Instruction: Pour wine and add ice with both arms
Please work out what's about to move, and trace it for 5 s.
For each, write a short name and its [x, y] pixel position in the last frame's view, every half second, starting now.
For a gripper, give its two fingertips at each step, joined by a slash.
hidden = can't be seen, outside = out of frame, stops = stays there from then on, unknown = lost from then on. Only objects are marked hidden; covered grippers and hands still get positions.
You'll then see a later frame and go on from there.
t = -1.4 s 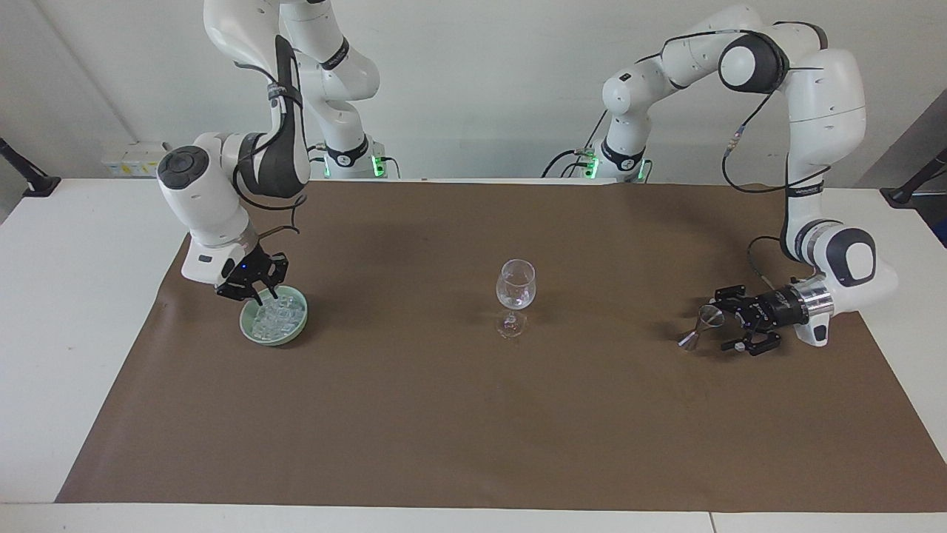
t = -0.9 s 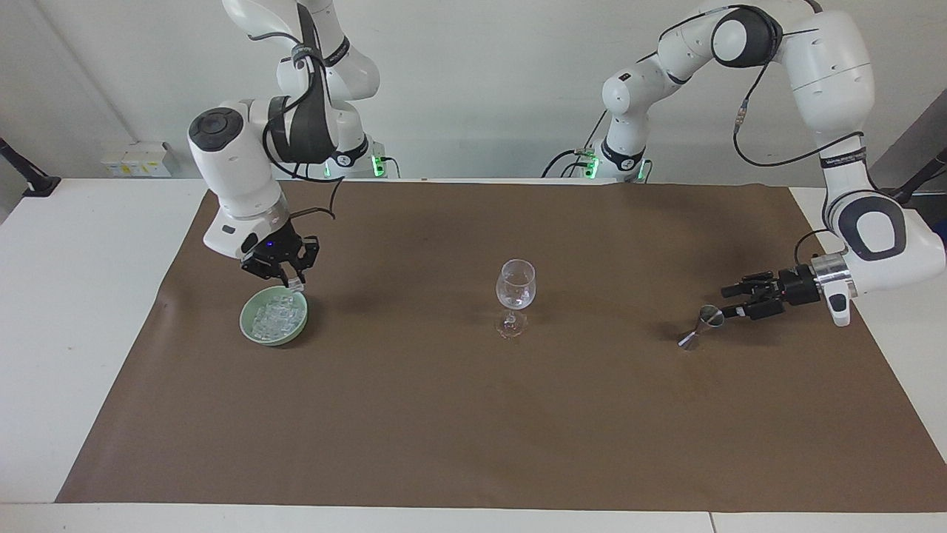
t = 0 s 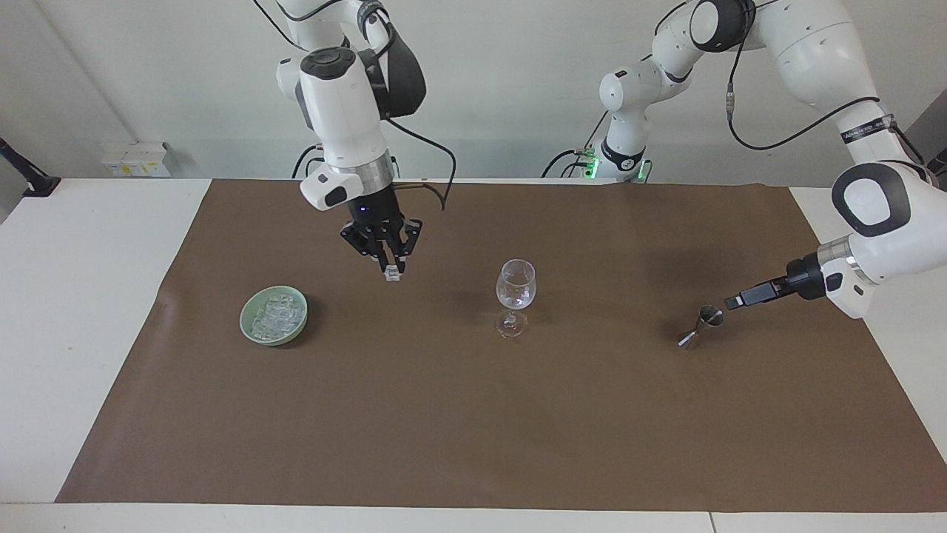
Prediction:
clear ice cube: [392, 274] [479, 270] [519, 267] [520, 280] [516, 294] stops
robot's left gripper: [732, 299]/[761, 298] [728, 300]/[771, 306] [707, 284]/[755, 294] [704, 271]/[755, 282] [730, 244]/[785, 254] [722, 230]/[772, 239] [725, 217]/[772, 225] [730, 222]/[780, 227] [721, 225]/[769, 231] stops
robot's right gripper: [437, 271]/[450, 271] [504, 259]/[517, 258] [517, 267]/[530, 266] [517, 270]/[531, 268] [507, 269]/[538, 267] [428, 297]/[474, 299] [352, 285]/[399, 292] [311, 232]/[358, 244] [240, 199]/[288, 209] [201, 174]/[253, 179] [207, 178]/[258, 184]

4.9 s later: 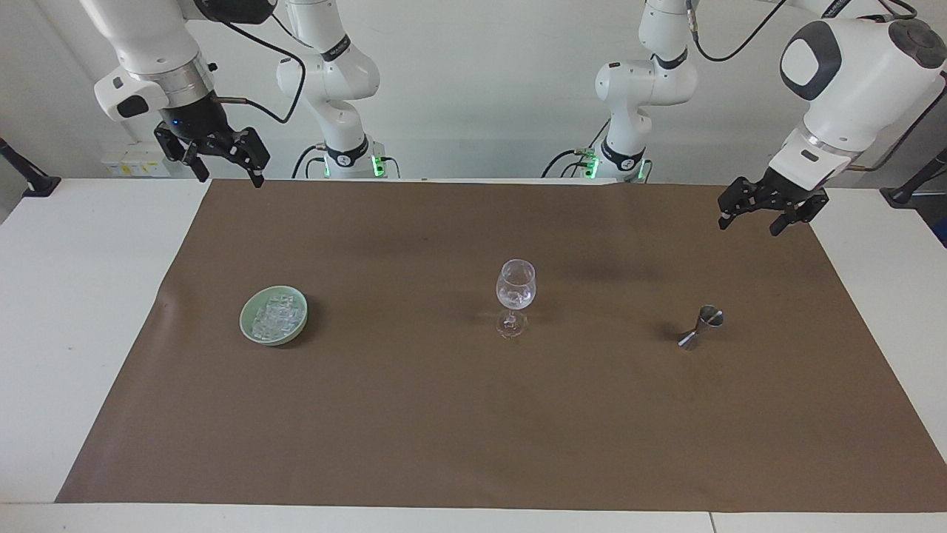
robot's left gripper: [725, 226]/[773, 231] [716, 222]/[764, 229] [730, 208]/[781, 214] [730, 208]/[781, 214] [728, 208]/[779, 214] [732, 207]/[783, 212] [738, 199]/[788, 204] stops

